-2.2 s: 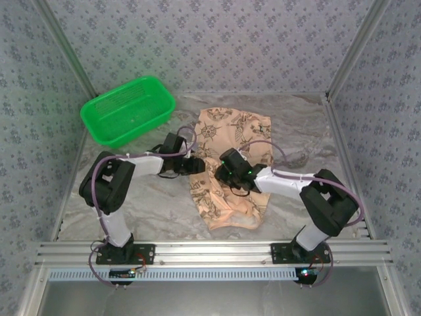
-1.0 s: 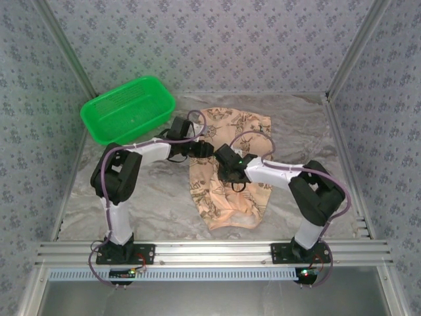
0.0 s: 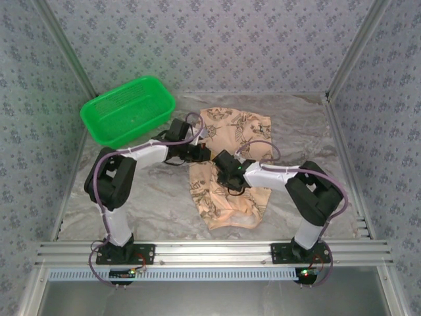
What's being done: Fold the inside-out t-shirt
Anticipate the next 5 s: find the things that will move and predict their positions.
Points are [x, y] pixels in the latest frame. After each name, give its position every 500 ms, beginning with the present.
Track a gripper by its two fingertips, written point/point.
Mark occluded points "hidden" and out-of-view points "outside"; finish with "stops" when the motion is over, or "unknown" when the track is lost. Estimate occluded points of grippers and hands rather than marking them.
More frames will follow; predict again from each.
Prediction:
robot's left gripper: [212, 158]/[212, 158] [212, 161]/[212, 161] [209, 156]/[209, 156] [192, 159]/[192, 159] [179, 173]/[187, 171] [178, 186]/[186, 182] [192, 177]/[192, 177] [188, 182]/[193, 180] [191, 179]/[196, 176] [198, 175]/[198, 175] [199, 172]/[199, 172]
robot's right gripper: [223, 179]/[228, 182] [221, 175]/[224, 176] [220, 165]/[220, 165] [193, 198]/[197, 195] [202, 197]/[213, 191] [225, 198]/[227, 197] [246, 187]/[250, 187] [206, 188]/[214, 184] [192, 196]/[200, 192] [191, 194]/[200, 189] [191, 191]/[200, 188]

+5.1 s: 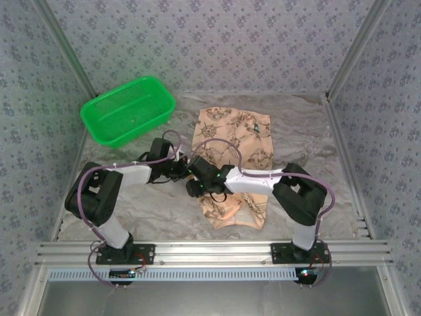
robot's left gripper: [198, 171]/[198, 171] [197, 170]/[197, 170] [198, 165]/[198, 165] [195, 165]/[198, 162] [191, 192]/[198, 188] [203, 190]/[204, 190] [217, 214]/[224, 222] [218, 217]/[222, 222] [219, 225]/[219, 225] [222, 208]/[227, 224] [262, 201]/[265, 218]
robot's right gripper: [190, 190]/[197, 187] [190, 191]/[191, 190] [188, 194]/[195, 192] [190, 195]/[199, 190] [244, 189]/[258, 189] [244, 203]/[256, 202] [261, 201]/[261, 201] [265, 194]/[275, 200] [265, 215]/[266, 215] [271, 192]/[284, 206] [284, 179]/[293, 197]

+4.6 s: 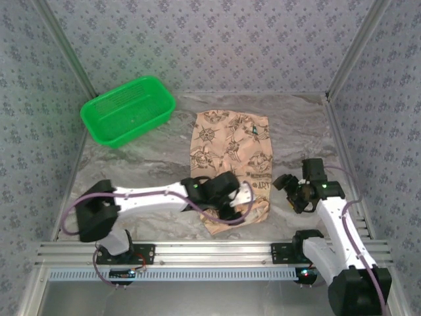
peach patterned t-shirt: [231, 169] [231, 169] [230, 164] [230, 157] [229, 152] [232, 140] [240, 129] [226, 140] [222, 127] [218, 115] [220, 124]
robot's left gripper: [237, 200]/[242, 218] [262, 201]/[266, 218] [261, 190]/[261, 190] [251, 166]/[251, 166] [248, 165]/[248, 165] [236, 112]/[237, 112] [204, 75]/[204, 75] [192, 75]/[192, 75] [195, 12]/[195, 12] [179, 112]/[183, 111] [154, 174]/[168, 165]
robot's right gripper: [275, 187]/[288, 202] [285, 179]/[294, 196] [283, 184]/[292, 201] [237, 207]/[252, 214] [222, 210]/[225, 212] [252, 162]/[253, 162] [282, 114]/[282, 114] [267, 85]/[268, 85] [279, 18]/[280, 17] [253, 126]/[254, 125] [239, 193]/[242, 174]

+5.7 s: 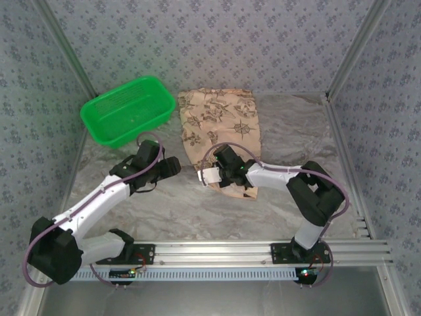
peach patterned t-shirt: [222, 138] [222, 145] [221, 152] [220, 153] [217, 159] [215, 165] [214, 170] [212, 174] [213, 176] stops
robot's left gripper: [160, 171]/[176, 165] [161, 169]/[176, 164] [182, 176]/[197, 173] [200, 177]/[204, 177] [185, 191]/[198, 190] [199, 179]/[208, 179] [196, 178]/[205, 180] [206, 178]/[211, 181] [217, 179]/[217, 179] [218, 183]/[218, 183] [213, 180]/[213, 180]
robot's right gripper: [214, 174]/[214, 171] [193, 213]/[188, 203] [216, 155]/[224, 150] [231, 176]/[232, 176] [226, 186]/[235, 183] [222, 178]/[225, 177] [220, 174]/[221, 174] [219, 183]/[220, 183] [233, 177]/[241, 174] [220, 191]/[227, 188] [224, 193]/[224, 193]

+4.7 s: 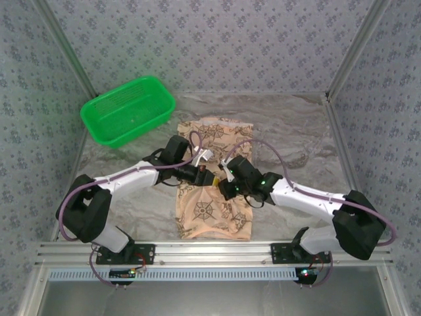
robot's left gripper: [217, 183]/[217, 183] [213, 180]/[213, 180] [213, 183]/[213, 183] [218, 189]/[218, 189] [221, 187]/[221, 187] [218, 183]/[218, 183] [205, 189]/[207, 189] [200, 180]/[207, 182] [210, 188]/[210, 188] [211, 189]/[214, 190] [210, 178]/[211, 178]
robot's right gripper: [220, 187]/[221, 186] [231, 188]/[234, 185] [228, 196]/[232, 187] [224, 191]/[225, 186] [218, 193]/[219, 184] [228, 180]/[228, 180] [228, 184]/[228, 182] [224, 183]/[228, 180] [224, 189]/[228, 187] [221, 184]/[221, 184] [216, 190]/[216, 190]

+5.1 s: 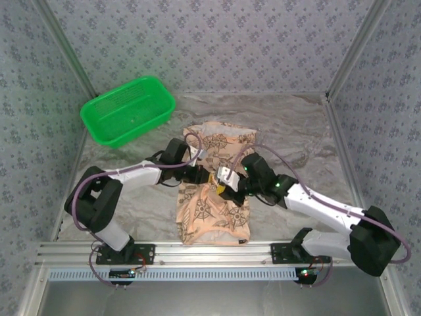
robot's left gripper: [210, 179]/[210, 179] [210, 187]/[210, 187] [215, 189]/[215, 189] [216, 193]/[217, 193] [214, 192]/[219, 193] [220, 195]/[225, 197] [228, 205]/[228, 205] [219, 198]/[222, 204] [210, 203]/[215, 208] [216, 193]/[216, 193] [226, 175]/[226, 175]
robot's right gripper: [217, 193]/[217, 192] [218, 224]/[216, 217] [216, 202]/[217, 194] [224, 185]/[225, 184] [227, 185]/[227, 185] [229, 188]/[229, 187] [245, 176]/[245, 176] [247, 173]/[250, 171] [223, 211]/[222, 202] [228, 198]/[227, 198] [230, 207]/[227, 200]

